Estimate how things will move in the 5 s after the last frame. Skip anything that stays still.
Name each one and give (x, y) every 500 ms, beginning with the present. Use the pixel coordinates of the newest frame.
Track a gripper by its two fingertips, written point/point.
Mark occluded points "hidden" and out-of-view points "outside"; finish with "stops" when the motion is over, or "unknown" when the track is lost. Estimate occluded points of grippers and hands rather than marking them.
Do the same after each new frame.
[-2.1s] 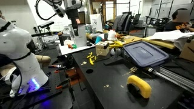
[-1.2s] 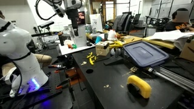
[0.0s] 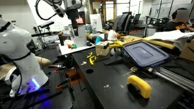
gripper: (77, 35)/(78, 36) (77, 35)/(78, 36) (81, 38)/(81, 38) (90, 43)/(87, 41) (92, 46)/(88, 43) (93, 49)/(88, 46) (94, 51)/(88, 48) (94, 52)/(88, 50) (93, 53)/(86, 51) (92, 55)/(86, 52) (93, 56)/(86, 53)

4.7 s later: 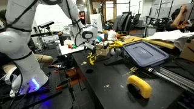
thin wire with yellow clip: (96, 58) (96, 58) (96, 58) (96, 58) (97, 58) (97, 58) (97, 58) (97, 56) (95, 51) (94, 47) (94, 43)
gripper: (92, 56)/(86, 53) (94, 56)/(87, 54) (96, 57)/(89, 56) (100, 56)/(93, 55) (100, 57)/(94, 57) (99, 59)/(94, 58) (98, 59)/(96, 58) (97, 56)/(95, 56) (95, 50)/(93, 50) (94, 46)/(92, 46) (94, 40)/(92, 40)

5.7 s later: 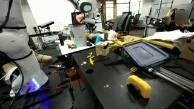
thin wire with yellow clip: (93, 38) (93, 37) (92, 37) (92, 37) (92, 38) (92, 39) (93, 40) (94, 41) (94, 42) (94, 43) (95, 45)
gripper: (92, 33)/(90, 32) (92, 30)/(90, 29) (92, 29)/(91, 28) (93, 28)/(92, 26) (94, 26)/(93, 24) (96, 26)/(95, 24) (97, 28)/(97, 26) (99, 28)/(99, 26) (101, 28)/(101, 26) (101, 28)/(101, 26) (102, 30)/(102, 28)

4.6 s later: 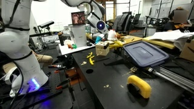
thin wire with yellow clip: (94, 43) (95, 45) (96, 47) (96, 49) (97, 49) (97, 49) (97, 47) (98, 45) (99, 43) (100, 42) (100, 41)
gripper: (101, 28)/(101, 26) (102, 31)/(102, 29) (101, 34)/(102, 33) (101, 37)/(101, 35) (100, 39)/(101, 35) (100, 41)/(101, 34) (99, 42)/(100, 36) (100, 41)/(99, 36) (100, 40)/(99, 36) (100, 36)/(98, 35) (100, 36)/(97, 36)

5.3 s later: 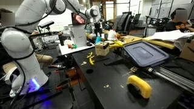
thin wire with yellow clip: (100, 41) (100, 40) (101, 40) (101, 40) (102, 41) (102, 41) (103, 42) (103, 42) (103, 41) (104, 40) (104, 38)
gripper: (101, 37)/(97, 36) (102, 36)/(98, 37) (103, 37)/(99, 38) (104, 38)/(99, 39) (104, 37)/(99, 38) (104, 38)/(99, 39) (105, 40)/(102, 41) (105, 39)/(104, 40) (105, 39)/(104, 39) (105, 38)/(104, 38) (106, 36)/(105, 36)

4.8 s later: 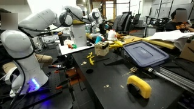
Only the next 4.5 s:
thin wire with yellow clip: (104, 39) (105, 37) (105, 35) (105, 35) (105, 35) (102, 37) (101, 40) (100, 44) (102, 46) (105, 47)
gripper: (105, 37)/(105, 37) (107, 34)/(106, 34) (108, 31)/(108, 31) (108, 27)/(108, 27) (107, 26)/(107, 26) (104, 27)/(104, 27) (102, 31)/(102, 30) (104, 37)/(104, 36) (105, 40)/(106, 40) (107, 40)/(108, 39)

